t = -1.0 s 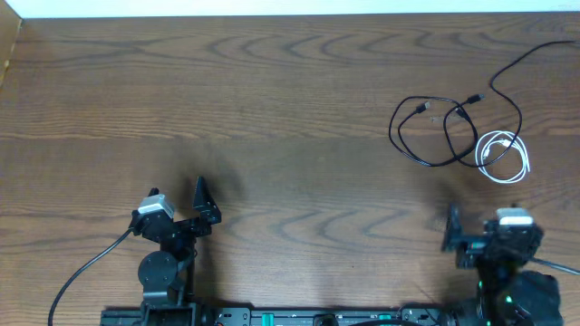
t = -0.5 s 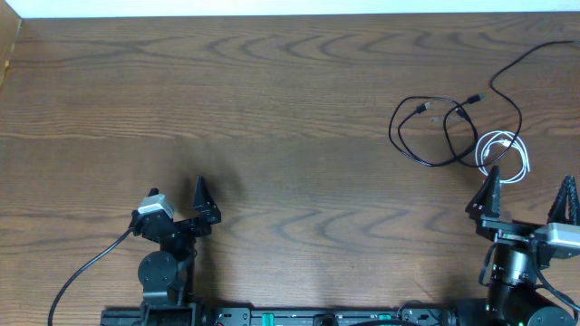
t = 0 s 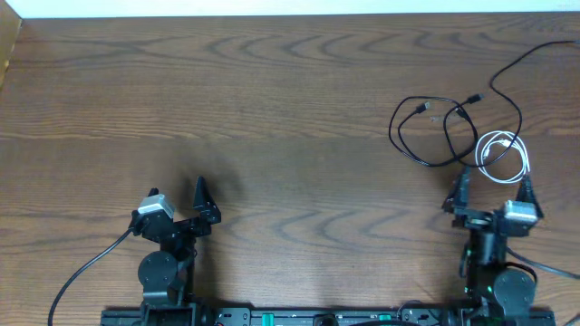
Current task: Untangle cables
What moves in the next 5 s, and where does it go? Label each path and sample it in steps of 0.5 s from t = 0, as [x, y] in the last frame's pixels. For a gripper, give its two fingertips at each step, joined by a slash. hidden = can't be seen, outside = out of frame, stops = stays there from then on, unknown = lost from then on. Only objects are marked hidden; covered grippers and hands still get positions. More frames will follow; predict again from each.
robot's right gripper: [462, 169]/[520, 176] [450, 179]/[503, 184] [450, 179]/[503, 184] [450, 179]/[503, 184] [450, 179]/[503, 184] [450, 179]/[503, 184] [450, 179]/[503, 184] [450, 179]/[503, 184] [432, 182]/[484, 181] [417, 186]/[468, 180] [417, 186]/[468, 180]

